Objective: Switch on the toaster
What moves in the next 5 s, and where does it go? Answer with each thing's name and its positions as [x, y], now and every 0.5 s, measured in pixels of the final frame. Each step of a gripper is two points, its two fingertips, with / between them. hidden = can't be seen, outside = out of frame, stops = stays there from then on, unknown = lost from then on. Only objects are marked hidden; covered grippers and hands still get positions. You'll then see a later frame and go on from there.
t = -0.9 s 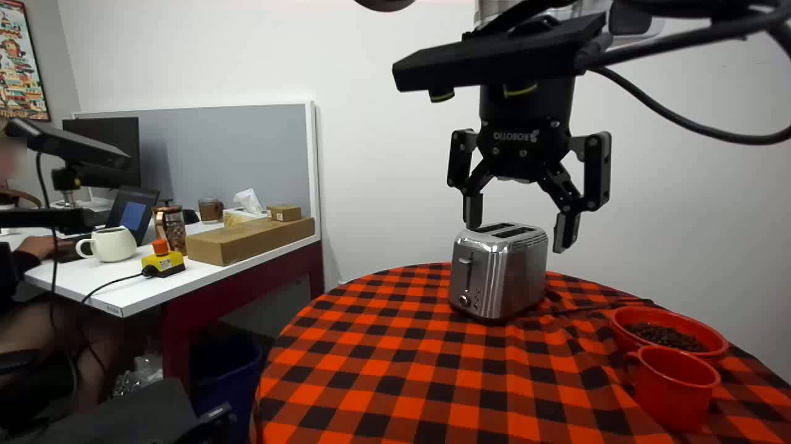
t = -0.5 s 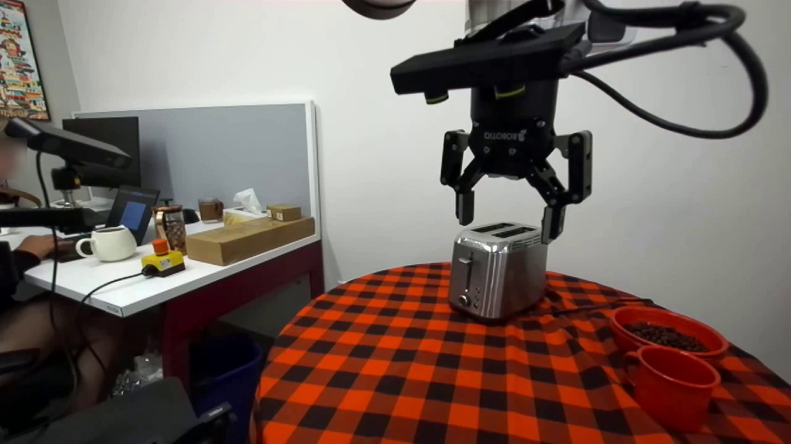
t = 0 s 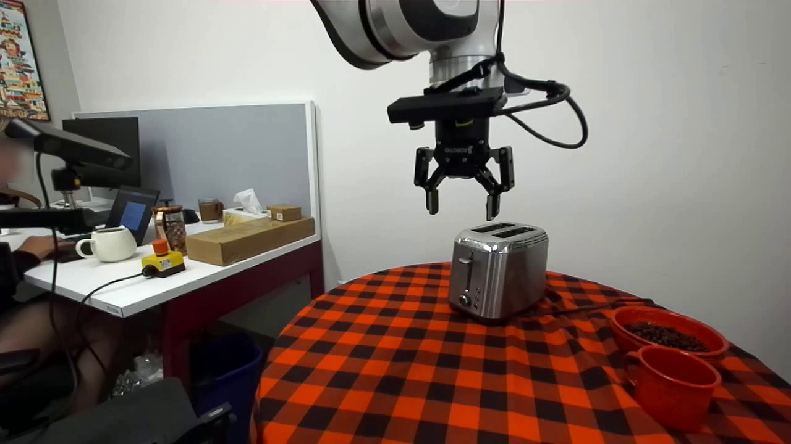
toaster lever: [465, 260] [465, 260] [465, 260] [465, 260] [465, 263] [465, 276] [465, 283] stops
gripper: [490, 221]/[438, 216] [477, 247]/[440, 241] [462, 264]/[450, 261] [469, 251]/[468, 251] [472, 259]/[472, 259] [470, 267]/[470, 267] [469, 286]/[469, 286] [469, 286]/[458, 285] [462, 298]/[428, 292] [484, 302]/[436, 294] [465, 278]/[417, 268]

